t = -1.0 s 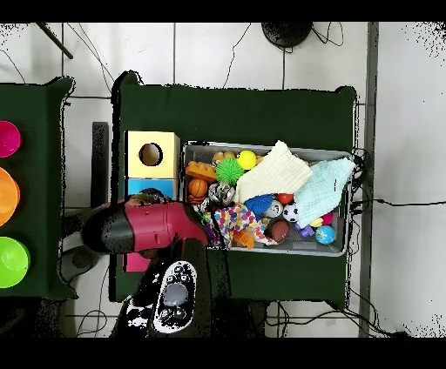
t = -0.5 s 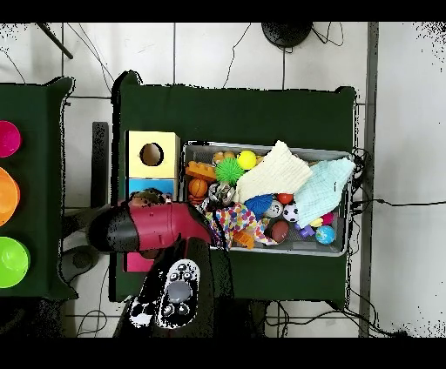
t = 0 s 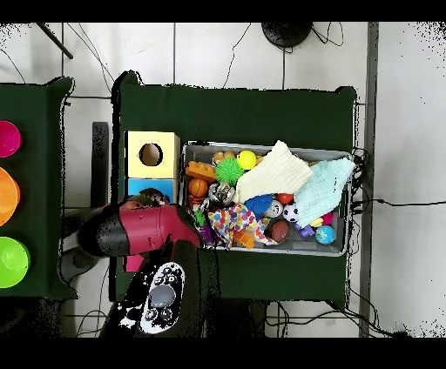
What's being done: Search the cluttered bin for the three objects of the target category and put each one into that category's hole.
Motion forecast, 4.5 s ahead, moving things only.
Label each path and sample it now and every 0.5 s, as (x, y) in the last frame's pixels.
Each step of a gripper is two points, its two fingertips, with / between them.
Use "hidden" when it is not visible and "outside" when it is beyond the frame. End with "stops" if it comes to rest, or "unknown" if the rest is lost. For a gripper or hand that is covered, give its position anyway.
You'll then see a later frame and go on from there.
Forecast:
gripper: (150, 195)/(164, 196) (150, 196)/(164, 197) (149, 201)/(163, 202) (148, 201)/(162, 202) (146, 200)/(160, 201) (141, 207)/(155, 208) (140, 203)/(155, 204) (157, 193)/(172, 195) (178, 179)/(193, 183) (185, 180)/(199, 183)

